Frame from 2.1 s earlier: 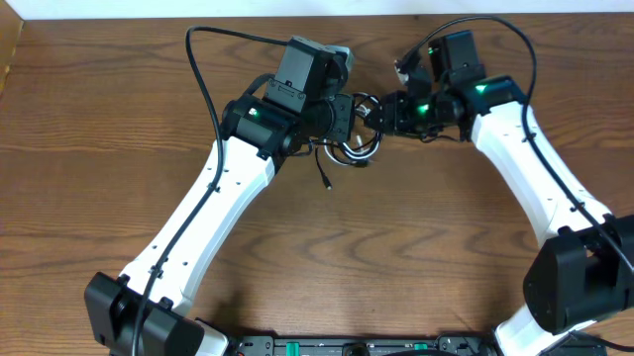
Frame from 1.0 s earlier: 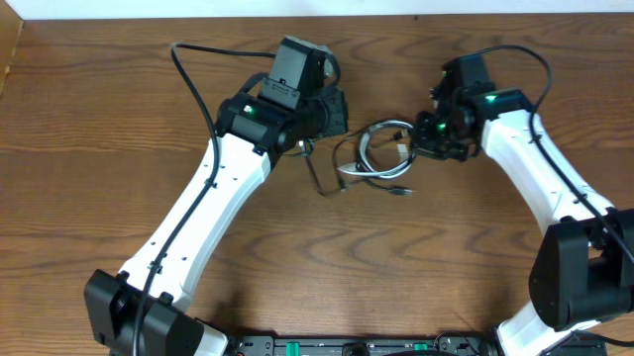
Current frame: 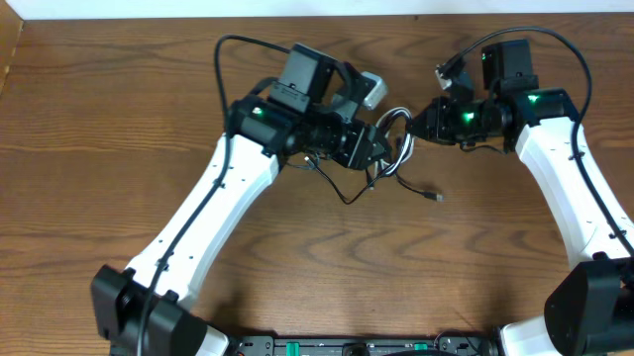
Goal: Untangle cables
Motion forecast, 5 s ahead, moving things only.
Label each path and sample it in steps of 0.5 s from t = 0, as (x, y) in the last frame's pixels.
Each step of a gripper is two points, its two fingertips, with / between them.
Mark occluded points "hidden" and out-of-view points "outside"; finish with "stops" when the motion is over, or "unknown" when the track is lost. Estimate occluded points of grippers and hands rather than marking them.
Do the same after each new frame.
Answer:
white cable: (396, 142) (399, 142) (403, 141) (406, 141) (408, 142) (408, 142) (405, 148) (414, 158) (416, 162) (417, 164) (425, 174)
long black cable: (374, 164) (372, 163) (379, 160) (385, 158) (388, 158) (389, 157) (391, 158) (398, 164) (402, 167) (406, 169) (410, 177)
coiled black cable: (391, 145) (391, 146) (393, 146) (395, 145) (398, 146) (399, 146) (400, 149) (408, 156) (411, 159) (414, 162) (418, 172)
robot's left gripper: (373, 141)/(391, 151) (389, 143)/(408, 155) (387, 137)/(406, 149) (401, 149)/(410, 157) (399, 144)/(406, 149) (399, 142)/(409, 150) (407, 143)/(417, 149) (418, 161)/(428, 168) (420, 169)/(428, 174) (428, 174)/(434, 178) (435, 175)/(436, 176)
robot's right gripper: (408, 127)/(408, 127) (406, 122)/(406, 122) (405, 123)/(405, 123) (405, 126)/(405, 126) (420, 130)/(420, 130) (420, 130)/(420, 130) (420, 130)/(420, 130) (421, 131)/(421, 131) (433, 130)/(433, 130) stops

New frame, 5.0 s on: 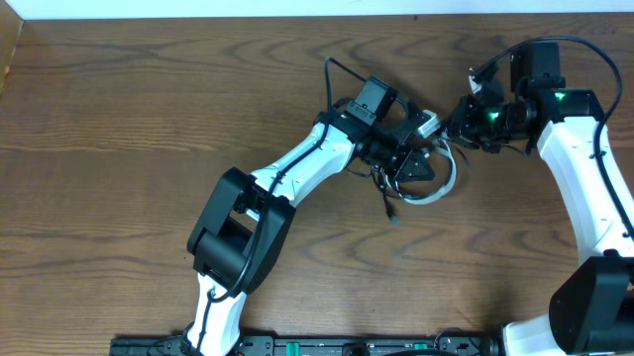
white cable: (425, 174) (428, 174) (428, 174) (430, 175) (424, 174) (389, 144) (379, 158) (374, 156) (374, 154) (381, 154) (398, 154)
long black cable: (410, 177) (422, 184) (422, 184) (424, 185) (417, 180) (375, 140) (367, 147) (365, 149) (363, 147) (369, 144) (388, 136)
coiled black cable: (418, 172) (428, 180) (428, 180) (429, 181) (422, 177) (386, 133) (382, 141) stops
robot's left gripper: (435, 175)/(436, 176) (416, 167)/(417, 168) (398, 164)/(409, 168) (398, 176)/(406, 178) (398, 184)/(399, 184) (392, 123)/(394, 124) (376, 122)/(378, 122) (376, 122)/(378, 122) (377, 122)/(378, 122) (374, 109)/(376, 109) (326, 108)/(327, 108)
robot's right gripper: (434, 130)/(434, 130) (446, 133)/(450, 135) (453, 133)/(471, 141) (454, 133)/(474, 142) (455, 135)/(477, 145) (435, 126)/(450, 131) (407, 132)/(421, 135) (399, 144)/(414, 148) (398, 145)/(412, 149) (415, 150)/(428, 153) (471, 171)/(471, 171)

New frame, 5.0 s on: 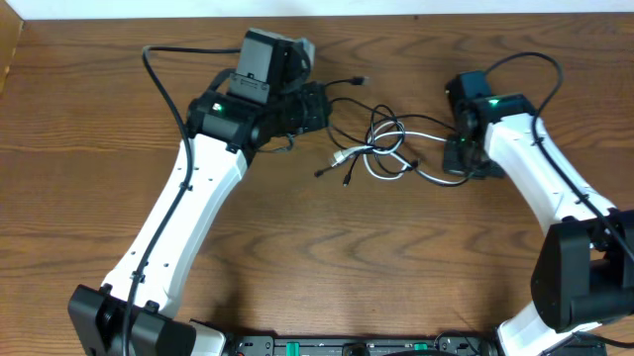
white cable: (398, 154) (441, 169) (416, 170) (417, 171) (417, 172) (421, 172) (421, 171) (419, 154) (425, 151) (431, 152) (437, 153)
long black cable: (388, 136) (411, 150) (409, 161) (412, 162) (415, 163) (418, 165) (419, 166) (415, 154) (425, 153) (439, 156) (451, 158)
coiled black cable: (378, 143) (405, 157) (407, 176) (408, 176) (408, 175) (410, 175) (409, 173) (399, 145) (401, 135) (408, 131) (413, 129)
robot's left gripper: (326, 108)/(327, 108) (284, 123)/(286, 123) (293, 138)/(319, 141) (354, 145)/(379, 160) (388, 163)/(409, 183) (400, 182)/(413, 201) (408, 195)/(409, 196) (392, 129)/(394, 130) (328, 81)/(330, 82) (312, 97)/(314, 97) (328, 109)/(335, 110)
robot's right gripper: (471, 171)/(471, 171) (513, 181)/(513, 181) (454, 161)/(454, 161) (440, 159)/(440, 159) (441, 160)/(441, 160) (448, 160)/(448, 160) (449, 160)/(449, 160) (457, 159)/(457, 159) (497, 166)/(501, 168) (469, 163)/(469, 163) (442, 142)/(452, 144)

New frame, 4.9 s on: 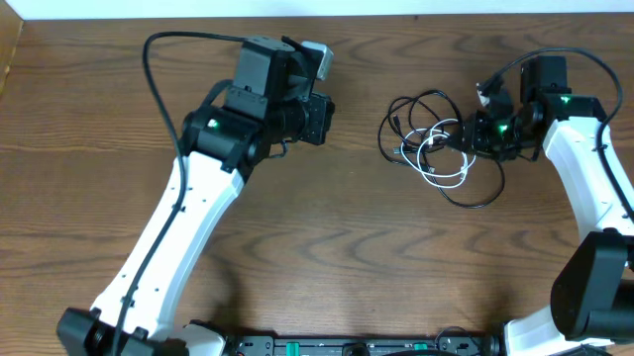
white cable: (437, 153) (437, 154) (435, 156) (421, 159) (381, 163) (377, 158) (413, 138) (449, 125) (474, 125) (476, 132) (479, 138)
long black cable: (451, 158) (451, 158) (450, 158) (438, 164) (397, 185) (381, 194) (383, 193) (390, 193) (400, 193) (402, 196) (404, 199)
coiled black cable: (413, 129) (413, 129) (413, 129) (403, 133) (370, 148) (358, 154) (363, 154) (371, 156) (379, 161) (379, 165) (379, 170)
robot's left gripper: (328, 107)/(334, 109) (316, 109)/(326, 111) (314, 112)/(325, 113) (313, 114)/(325, 115) (311, 114)/(324, 116) (306, 115)/(343, 120) (316, 133)/(350, 142) (319, 142)/(352, 151) (331, 151)/(362, 164) (357, 167)/(383, 184) (374, 181)/(389, 198)
robot's right gripper: (447, 141)/(456, 143) (413, 159)/(422, 160) (412, 154)/(420, 155) (396, 157)/(396, 157) (376, 120)/(376, 120) (413, 95)/(413, 95) (474, 40)/(474, 40) outside outside (601, 1)/(601, 1) (594, 6)/(594, 6)

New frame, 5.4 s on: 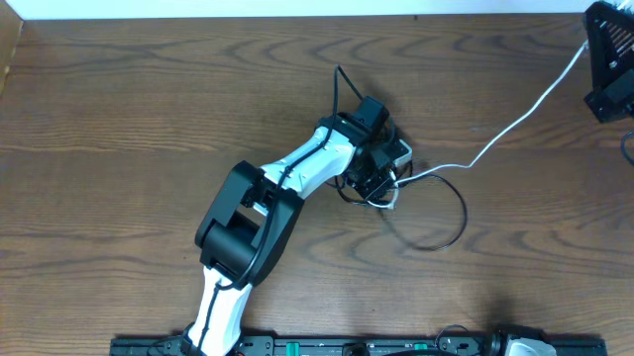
white cable: (480, 143) (463, 144) (437, 152) (394, 183) (386, 182) (379, 181) (375, 179) (372, 174) (371, 173) (364, 173) (367, 148)
long black cable: (406, 201) (373, 182) (347, 151) (334, 137) (324, 113) (311, 102) (298, 105) (290, 109) (261, 113) (236, 128) (250, 138)
coiled black cable: (379, 173) (369, 156) (359, 136) (343, 132) (338, 125) (327, 122) (313, 130) (315, 146) (314, 143) (307, 142) (313, 135)
robot's left gripper: (378, 188)/(386, 196) (382, 168)/(383, 169) (343, 105)/(345, 106) (332, 73)/(334, 74) (310, 52)/(312, 53) (279, 43)/(281, 44) (273, 46)/(277, 46) (257, 49)/(260, 49) (185, 17)/(188, 17) (132, 31)/(135, 31) (172, 60)/(175, 60)
robot's right gripper: (588, 12)/(588, 12) (577, 20)/(577, 20) (544, 64)/(544, 64) (486, 68)/(507, 75) (425, 92)/(451, 84) (366, 158)/(373, 135) (338, 152)/(339, 143) (352, 140)/(353, 139) (343, 138)/(356, 129) (330, 150)/(335, 146) (356, 109)/(356, 109)

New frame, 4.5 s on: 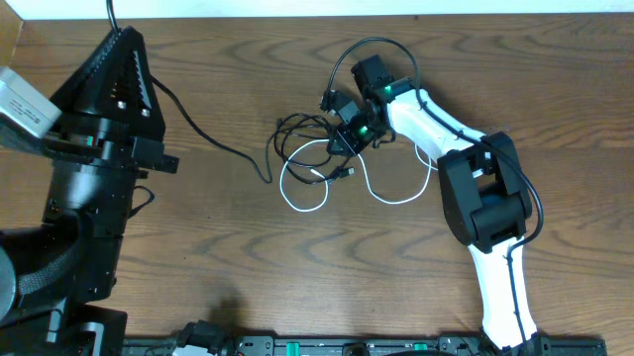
white cable: (364, 173) (367, 148) (426, 91) (489, 80) (568, 54) (592, 69) (587, 101) stops
long black cable: (236, 128) (250, 138) (275, 141) (292, 156) (292, 156) (292, 156) (294, 158) (300, 161) (316, 168) (332, 175) (339, 177)
coiled black cable: (307, 142) (313, 135) (337, 111) (344, 112) stops
robot's left gripper: (132, 31)/(135, 31) (172, 60)/(175, 60) (208, 88)/(211, 88) (223, 106)/(225, 106) (223, 107)/(226, 107) (223, 107)/(226, 107) (229, 109)/(231, 109) (248, 111)/(250, 111) (295, 133)/(297, 133) (317, 147)/(347, 156) (295, 138)/(325, 147)
robot's right gripper: (330, 150)/(335, 146) (356, 109)/(356, 109) (480, 10)/(480, 10) outside outside outside (623, 35)/outside (575, 50)/(613, 74) (446, 65)/(483, 71) (441, 68)/(479, 72) (441, 68)/(479, 72)

